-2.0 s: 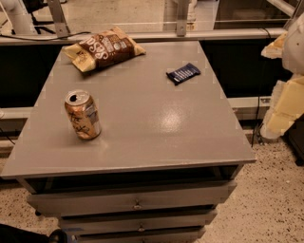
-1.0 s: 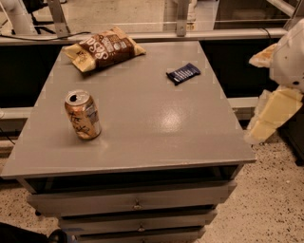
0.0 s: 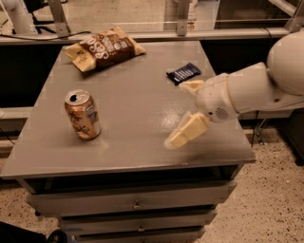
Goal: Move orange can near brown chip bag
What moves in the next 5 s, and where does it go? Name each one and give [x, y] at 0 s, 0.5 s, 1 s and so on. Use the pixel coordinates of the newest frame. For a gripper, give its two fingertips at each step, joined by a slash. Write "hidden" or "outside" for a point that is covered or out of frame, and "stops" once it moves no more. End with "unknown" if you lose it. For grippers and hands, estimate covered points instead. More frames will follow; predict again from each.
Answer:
orange can: [83, 115] [83, 115] [83, 115] [83, 115] [83, 115] [80, 114] [76, 114] [76, 113] [77, 112] [93, 92] [100, 82]
robot gripper: [169, 145]/[180, 85] [142, 141]/[159, 88] [131, 140]/[148, 87] [112, 139]/[129, 87] [89, 139]/[107, 90] [76, 139]/[96, 93] [64, 139]/[84, 95] [58, 136]/[74, 101] [60, 130]/[73, 104] [81, 111]/[89, 86] [89, 101]/[97, 76]

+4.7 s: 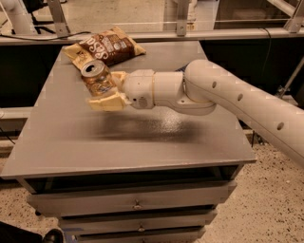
orange can: [101, 83] [100, 81] [105, 79] [111, 76] [113, 74] [114, 69] [121, 50] [125, 38] [123, 44] [122, 47] [121, 51]
robot gripper: [89, 103]/[97, 77] [89, 100]/[97, 76] [95, 96]/[102, 73] [101, 90]/[108, 70] [103, 88]/[109, 69] [105, 83]/[111, 64] [109, 64]/[119, 46] [113, 51]/[124, 34] [111, 56]/[123, 39] [110, 58]/[122, 42] [109, 60]/[121, 44]

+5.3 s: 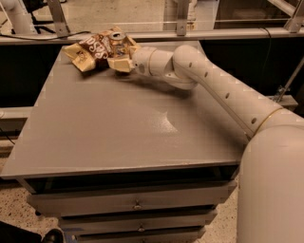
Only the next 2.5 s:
robot gripper: [108, 62]/[120, 46] [109, 64]/[122, 47] [107, 65]/[123, 46] [105, 75]/[128, 46] [118, 81]/[145, 45] [140, 85]/[166, 44]

